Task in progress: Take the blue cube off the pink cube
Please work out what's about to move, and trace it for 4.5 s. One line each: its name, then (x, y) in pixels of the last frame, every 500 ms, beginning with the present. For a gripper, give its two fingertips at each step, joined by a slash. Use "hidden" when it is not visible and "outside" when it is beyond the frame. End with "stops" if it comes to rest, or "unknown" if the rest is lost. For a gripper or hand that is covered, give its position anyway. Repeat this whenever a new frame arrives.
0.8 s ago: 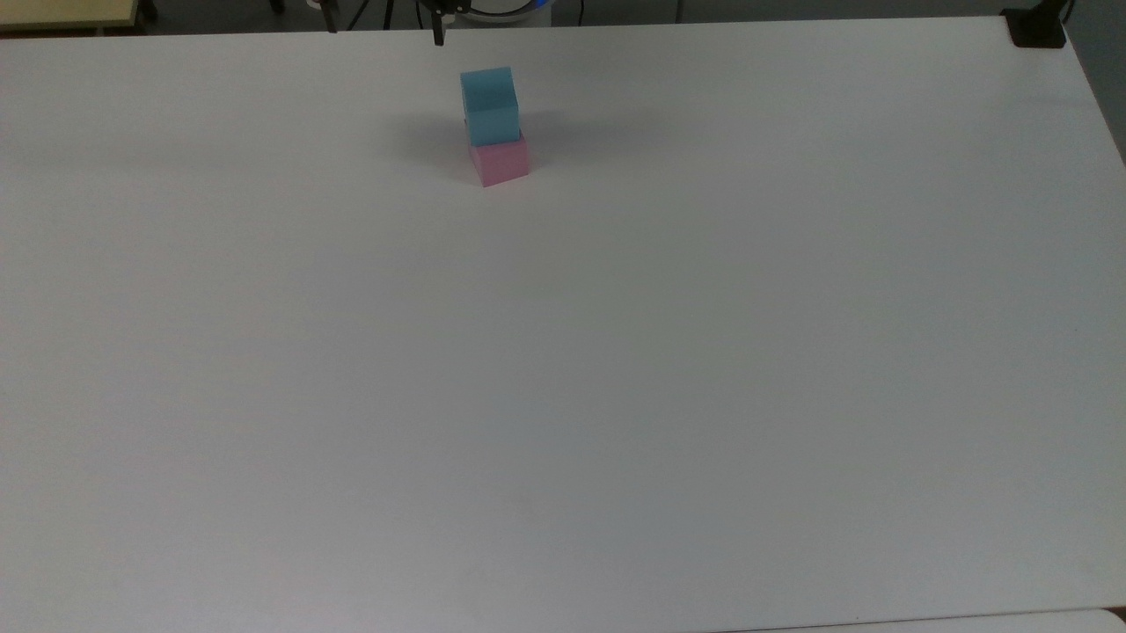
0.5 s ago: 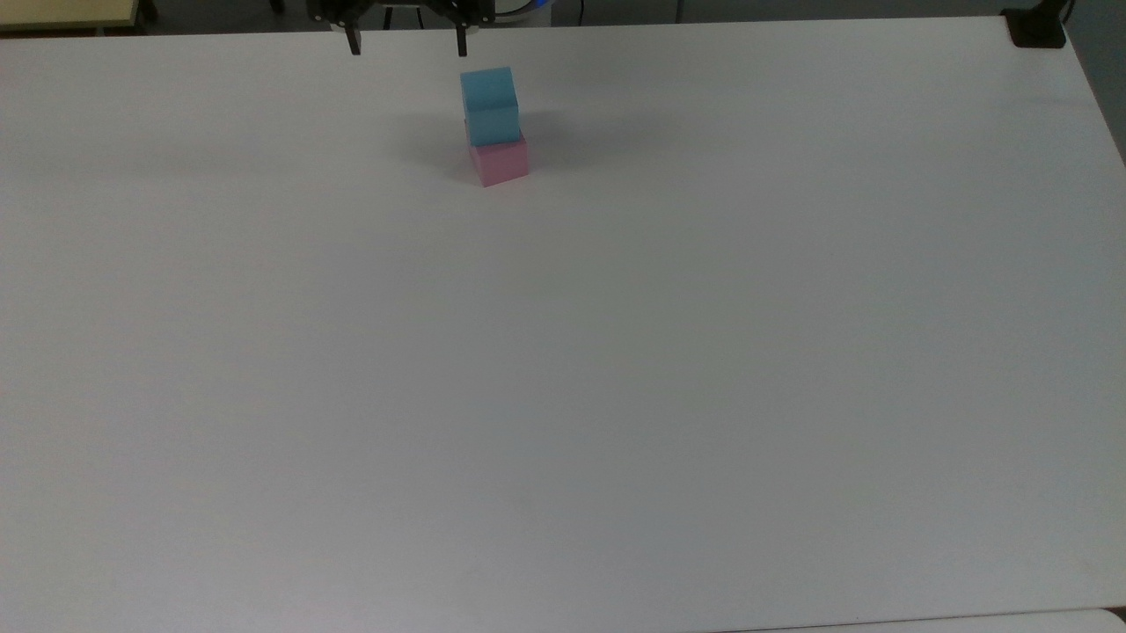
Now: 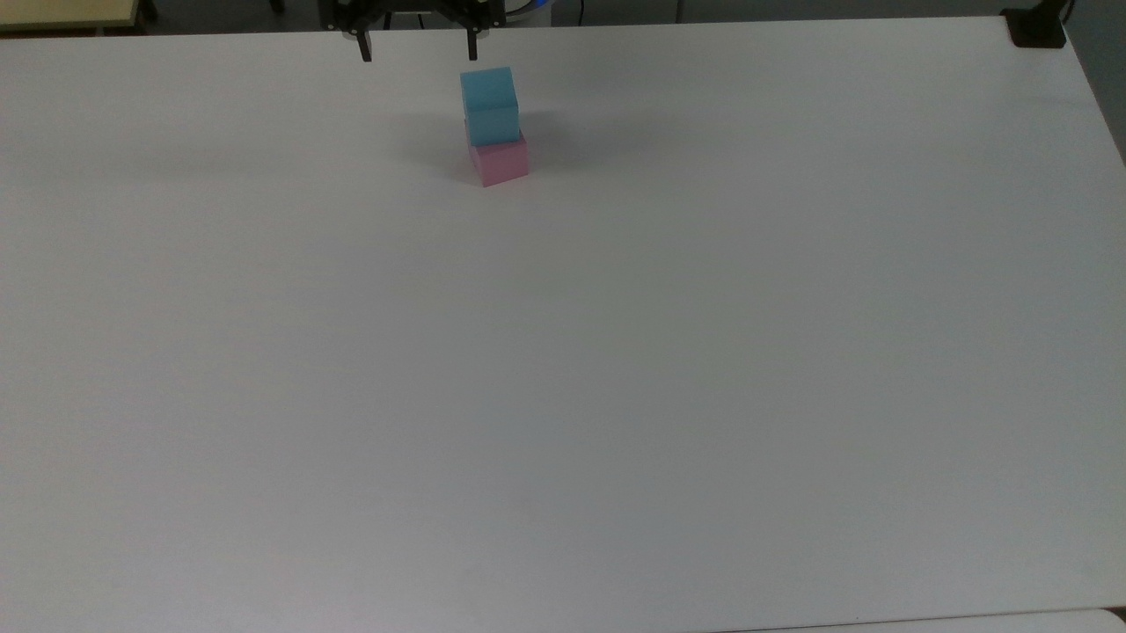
blue cube: (491, 107) (491, 107) (491, 107) (493, 108) (497, 105) (551, 103) (661, 163) (737, 251) (752, 265) (753, 265)
gripper: (372, 53)/(467, 53) (415, 23)/(504, 17) (458, 52)/(536, 41) (459, 100)/(530, 89) (466, 108)/(510, 101) (533, 98)/(578, 89) (641, 157)/(687, 151) (720, 264)/(762, 258) (727, 271)/(781, 264) (688, 219)/(771, 214)

